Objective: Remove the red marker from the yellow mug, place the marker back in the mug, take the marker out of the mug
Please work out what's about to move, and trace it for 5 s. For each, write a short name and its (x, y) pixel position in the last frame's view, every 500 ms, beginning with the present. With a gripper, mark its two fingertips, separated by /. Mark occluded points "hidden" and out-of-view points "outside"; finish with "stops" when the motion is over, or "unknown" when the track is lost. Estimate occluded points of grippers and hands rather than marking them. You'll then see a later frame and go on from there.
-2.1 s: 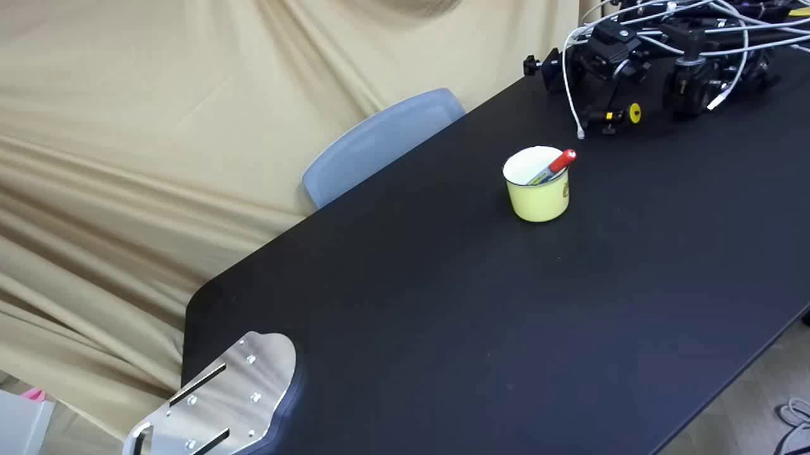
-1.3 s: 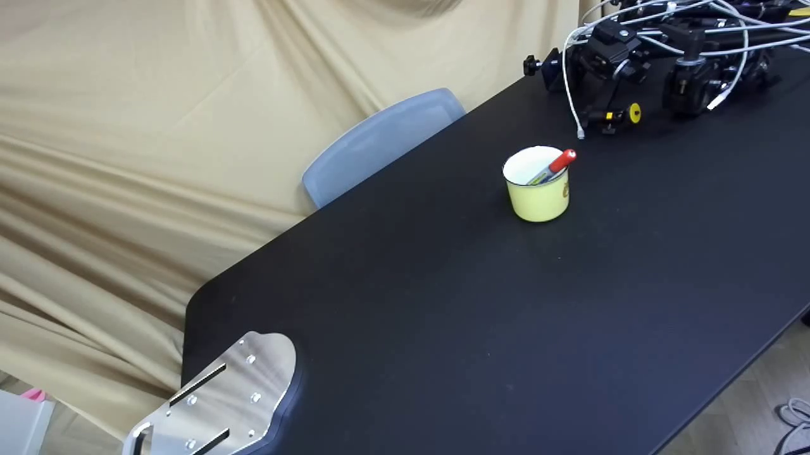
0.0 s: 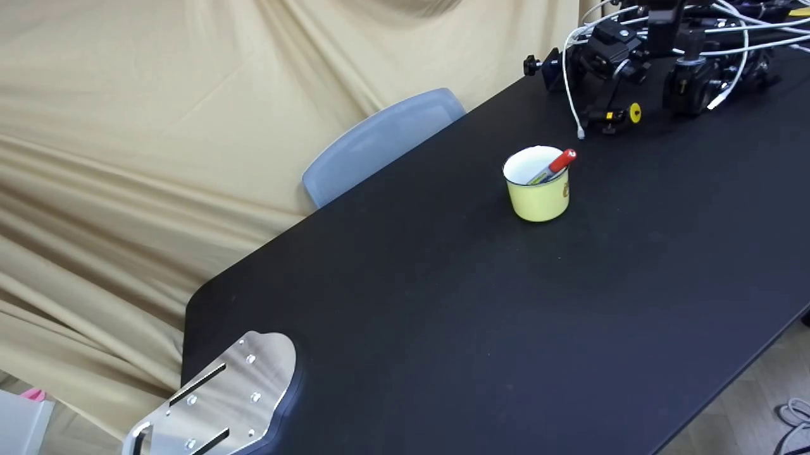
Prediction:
red marker: (545, 176) (545, 176) (545, 176) (545, 176) (545, 176) (545, 176) (545, 175) (538, 167) (531, 161) (534, 173) (537, 185)
black robot gripper: (657, 54)/(651, 28) (644, 65)/(638, 37) (601, 90)/(601, 58) (586, 135)/(589, 100) (573, 174)/(578, 137) (570, 171)/(574, 138) (566, 167)/(569, 146) (557, 154)/(559, 146) (551, 147)/(554, 140) (553, 159)/(556, 151) (556, 171)/(558, 162)

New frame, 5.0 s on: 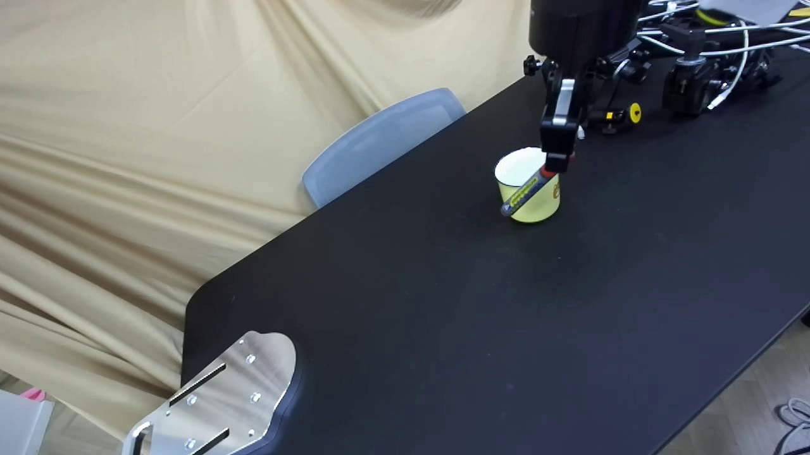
red marker: (537, 185) (558, 212) (576, 237) (594, 264) (596, 262) (596, 262) (596, 263) (596, 260) (596, 262) (594, 260) (589, 252)
black robot gripper: (556, 171)/(558, 162) (576, 204)/(577, 194) (597, 220)/(597, 197) (619, 235)/(616, 195) (638, 252)/(633, 206) (644, 261)/(638, 215) (645, 259)/(639, 215) (623, 277)/(618, 234) (602, 294)/(600, 249) (590, 279)/(589, 254) (582, 262)/(583, 250)

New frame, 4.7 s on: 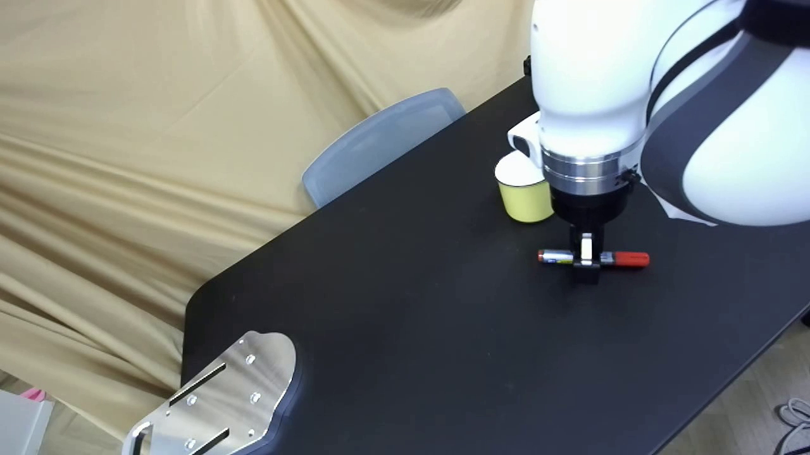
red marker: (592, 258) (586, 246) (583, 209) (587, 147) (596, 109) (597, 122) (577, 148) (553, 159) (532, 181) stops
black robot gripper: (586, 269)/(586, 257) (579, 256)/(580, 245) (567, 222)/(574, 207) (569, 162)/(579, 148) (576, 124)/(588, 111) (577, 137)/(588, 125) (559, 161)/(569, 150) (539, 170)/(551, 156) (520, 175)/(540, 147) (512, 167)/(531, 125) (518, 171)/(534, 125)

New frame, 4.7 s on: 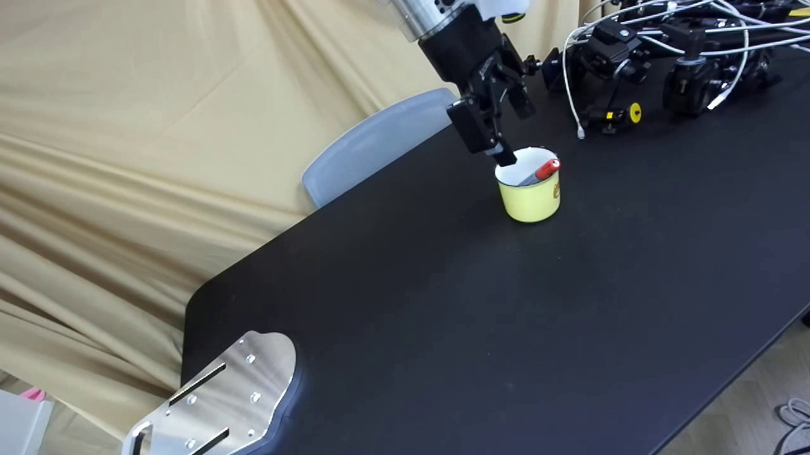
red marker: (532, 181) (532, 181) (532, 181) (532, 181) (532, 181) (533, 181) (536, 158) (551, 127) (573, 119) (595, 129) (617, 139)
black robot gripper: (508, 163)/(526, 115) (528, 179)/(540, 133) (548, 195)/(554, 152) (549, 184)/(555, 152) (551, 176)/(553, 164) (551, 176)/(553, 164) (555, 153)/(558, 142) (571, 120)/(573, 110) (593, 111)/(595, 102) (616, 122)/(617, 112) (639, 132)/(640, 122)

